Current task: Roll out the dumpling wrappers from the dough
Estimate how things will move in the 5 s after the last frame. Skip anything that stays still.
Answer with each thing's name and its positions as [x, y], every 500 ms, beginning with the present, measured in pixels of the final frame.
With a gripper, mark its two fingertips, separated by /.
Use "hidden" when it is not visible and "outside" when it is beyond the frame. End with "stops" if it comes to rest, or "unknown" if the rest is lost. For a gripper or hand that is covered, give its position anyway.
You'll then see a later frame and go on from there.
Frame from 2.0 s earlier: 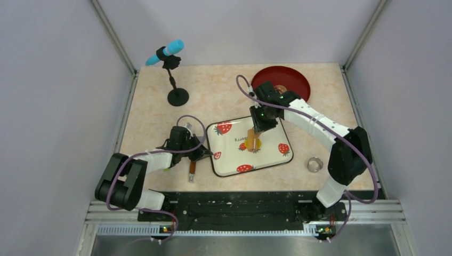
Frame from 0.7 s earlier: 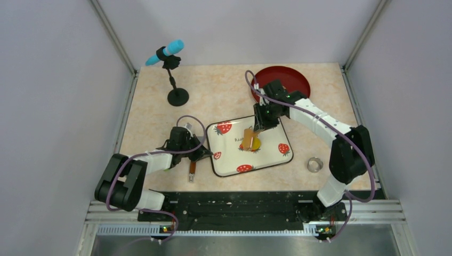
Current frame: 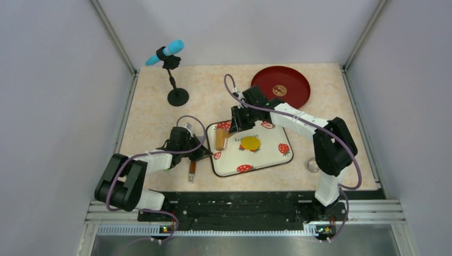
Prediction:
wooden roller: [228, 135] [239, 135] [249, 135] [258, 134] [259, 134] [259, 135] [258, 136] [260, 136] [263, 137] [264, 135] [253, 126]
robot's left gripper: [211, 153]/[211, 153] [212, 153]/[212, 153] [212, 153]/[212, 153] [212, 153]/[212, 153] [212, 153]/[212, 153] [209, 154]/[209, 154] [205, 154]/[205, 154] stops
robot's right gripper: [233, 134]/[237, 133] [250, 133]/[254, 132] [261, 129]/[265, 128] [260, 133]/[264, 131] [262, 133]/[267, 132] [264, 134]/[268, 134] [263, 135]/[267, 134] [263, 135]/[268, 134] [266, 136]/[271, 136] [268, 134]/[272, 132] [253, 123]/[257, 122]

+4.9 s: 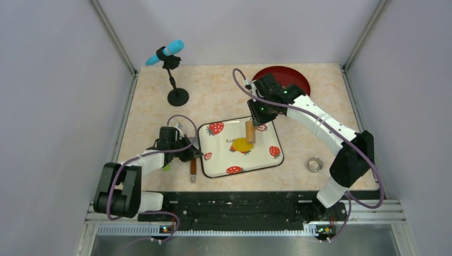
wooden roller: [254, 125] [253, 128] [253, 130] [253, 130] [250, 130] [244, 128] [231, 128] [225, 132] [239, 138] [249, 137] [245, 137]
robot's right gripper: [255, 125]/[260, 123] [253, 130]/[257, 128] [253, 129]/[257, 127] [253, 129]/[258, 127] [252, 128]/[256, 127] [245, 127]/[249, 126] [243, 127]/[247, 125] [222, 132]/[225, 130] [239, 137]/[243, 135] [251, 134]/[255, 132] [249, 135]/[253, 134]

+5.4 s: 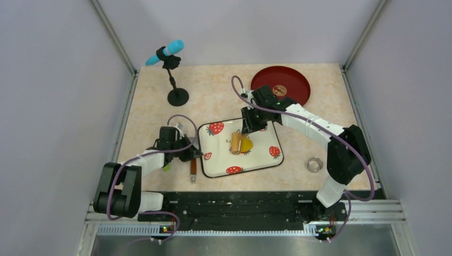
wooden roller: [242, 136] [242, 136] [241, 136] [239, 136] [236, 137] [230, 138] [236, 143] [259, 129] [292, 129] [302, 128] [305, 131]
robot's right gripper: [245, 136]/[249, 135] [245, 136]/[248, 135] [244, 136]/[248, 135] [243, 136]/[246, 135] [241, 136]/[245, 135] [233, 137]/[237, 136] [237, 141]/[241, 139] [264, 127]/[268, 126] [302, 125]/[306, 126] [306, 126]/[310, 128] [310, 130]/[313, 132]

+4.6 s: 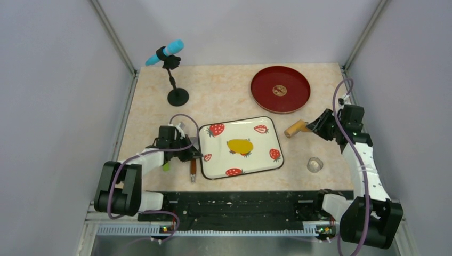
strawberry-patterned tray: [241, 148] [244, 152] [246, 152] [248, 152] stops
yellow dough: [240, 146] [243, 151] [245, 151] [247, 151] [249, 150] stops
metal ring cutter: [315, 165] [315, 165] [315, 165] [315, 165] [315, 165] [315, 165] [312, 164] [305, 161] [301, 159] [301, 158] [302, 155]
robot's left gripper: [202, 155]/[202, 155] [204, 157]/[204, 157] [207, 158]/[207, 158] [207, 156]/[208, 156] [209, 155]/[209, 155] stops
robot's right gripper: [308, 126]/[312, 129] [309, 131]/[313, 133] [310, 129]/[323, 137] [315, 136]/[326, 144] [319, 153]/[327, 163] [319, 157]/[323, 162] [314, 161]/[317, 165] [304, 161]/[306, 165] [303, 145]/[308, 150] [306, 156]/[309, 159] [305, 161]/[305, 161]

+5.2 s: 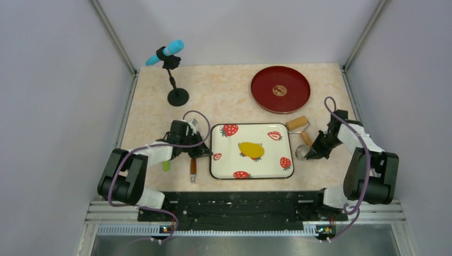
metal ring cutter: [303, 152] [276, 130] [245, 143] [248, 145] [251, 147] stops
robot's left gripper: [212, 153]/[212, 153] [212, 153]/[212, 153] [211, 154]/[214, 153] [211, 154]/[215, 152] [212, 154]/[216, 152] [212, 154]/[216, 152] [208, 148]/[212, 146] [223, 141]/[228, 139] [243, 145]/[247, 143] [245, 148]/[249, 147] [245, 149]/[247, 148]
robot's right gripper: [306, 157]/[306, 157] [281, 134]/[281, 134] [252, 145]/[252, 145] [255, 147]/[255, 147] [258, 151]/[258, 151] [258, 152]/[258, 152] [255, 147]/[262, 148] [262, 139]/[268, 141] [259, 145]/[262, 146] stops

